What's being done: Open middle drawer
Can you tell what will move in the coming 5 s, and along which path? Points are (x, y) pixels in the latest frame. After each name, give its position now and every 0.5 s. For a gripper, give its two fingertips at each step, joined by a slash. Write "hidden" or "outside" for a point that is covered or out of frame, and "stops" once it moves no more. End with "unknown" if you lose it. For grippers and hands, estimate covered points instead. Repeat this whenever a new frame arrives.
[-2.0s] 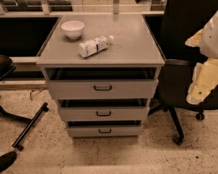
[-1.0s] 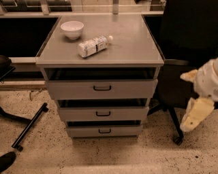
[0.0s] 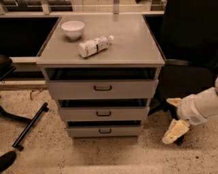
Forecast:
robot gripper: (167, 100)/(165, 141) (157, 99)/(152, 134) (150, 102)/(145, 134) (144, 107)/(140, 138) (139, 108)/(135, 137) (134, 106)/(129, 133) (133, 104)/(128, 132) (127, 102)/(123, 129) (123, 99)/(119, 128) (125, 101)/(121, 129) (127, 103)/(124, 132)

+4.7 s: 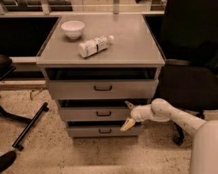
robot gripper: (125, 102)/(122, 130) (129, 104)/(125, 133) (132, 107)/(129, 136) (137, 114)/(135, 143) (137, 116)/(135, 145) (131, 108)/(129, 137) (124, 102)/(124, 130) (122, 102)/(121, 129) (122, 104)/(122, 132) (123, 106)/(124, 133) (124, 106)/(124, 134)

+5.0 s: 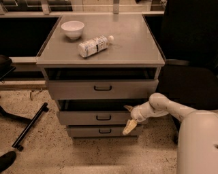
gray drawer with black handle: (104, 114) (104, 114) (103, 116) (103, 118) (103, 118) (103, 118) (103, 117) (103, 117) (103, 118) (103, 120) (103, 121)
robot gripper: (124, 106)/(124, 134) (122, 108)/(123, 136) (125, 115)/(126, 143) (128, 121)/(129, 150) (127, 120)/(129, 150) (126, 113)/(127, 144) (124, 112)/(125, 141) (125, 113)/(125, 141) (127, 115)/(127, 143) (129, 118)/(129, 147) (130, 121)/(131, 150)

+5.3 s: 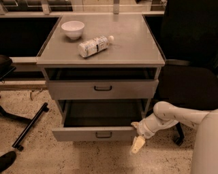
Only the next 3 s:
gray drawer with black handle: (103, 122) (103, 123) (103, 125) stops
robot gripper: (131, 124)/(133, 153) (132, 126)/(134, 154) (135, 130)/(136, 157) (139, 134)/(138, 163) (137, 132)/(137, 161) (135, 131)/(134, 161) (135, 133)/(134, 163)

